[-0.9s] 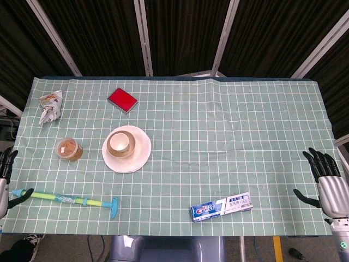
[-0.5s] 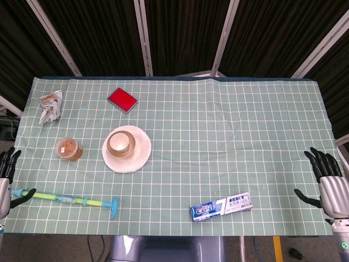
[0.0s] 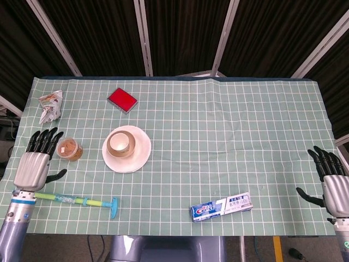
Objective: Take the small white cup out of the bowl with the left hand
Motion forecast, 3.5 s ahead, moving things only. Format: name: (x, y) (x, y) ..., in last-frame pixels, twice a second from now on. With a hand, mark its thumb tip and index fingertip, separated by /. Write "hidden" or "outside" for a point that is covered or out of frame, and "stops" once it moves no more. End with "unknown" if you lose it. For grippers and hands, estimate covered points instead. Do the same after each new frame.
small white cup: (120, 142) (120, 142) (120, 142) (121, 141) (117, 142) (94, 163) (92, 169) (91, 169)
left robot hand: (66, 170)/(63, 133) (99, 156)/(102, 135) (115, 152)/(117, 141) (116, 150)/(117, 146) (110, 154)/(112, 149) (86, 175)/(88, 170) (85, 179)/(88, 175) (85, 181)/(90, 164)
right robot hand: (297, 188)/(308, 150) (301, 187)/(315, 148) (302, 186)/(316, 147) (303, 186)/(317, 147) (301, 186)/(316, 147) (299, 187)/(313, 148) stops

